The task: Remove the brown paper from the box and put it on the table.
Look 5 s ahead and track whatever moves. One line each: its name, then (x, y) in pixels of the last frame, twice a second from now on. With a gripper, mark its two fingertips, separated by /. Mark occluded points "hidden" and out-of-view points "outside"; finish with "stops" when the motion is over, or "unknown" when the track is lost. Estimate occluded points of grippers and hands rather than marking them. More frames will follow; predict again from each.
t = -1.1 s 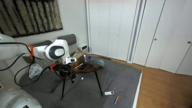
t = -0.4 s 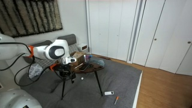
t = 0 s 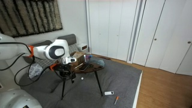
gripper: (73, 82)/(66, 81) (74, 69)/(66, 69) (75, 57)/(68, 57) (75, 54)/(69, 54) (75, 55)/(69, 54) (74, 54)/(69, 53) (74, 55)/(69, 54) (76, 56)/(71, 55) (77, 56)/(72, 56) (77, 57)/(73, 57) (76, 57)/(75, 56)

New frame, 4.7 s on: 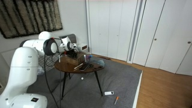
brown paper: (77, 56) (77, 54) (76, 51) (71, 50) (64, 53) (62, 58) (61, 61) (63, 63) (65, 65) (66, 66) (66, 66)
gripper: (76, 57)/(74, 57) (75, 55)/(75, 55) (74, 51)/(74, 51) (68, 50)/(68, 50) (61, 53)/(61, 53) (59, 58)/(59, 58) (59, 62)/(59, 62) (64, 64)/(64, 64) (67, 66)/(67, 66) (69, 64)/(66, 64) (71, 55)/(63, 55)

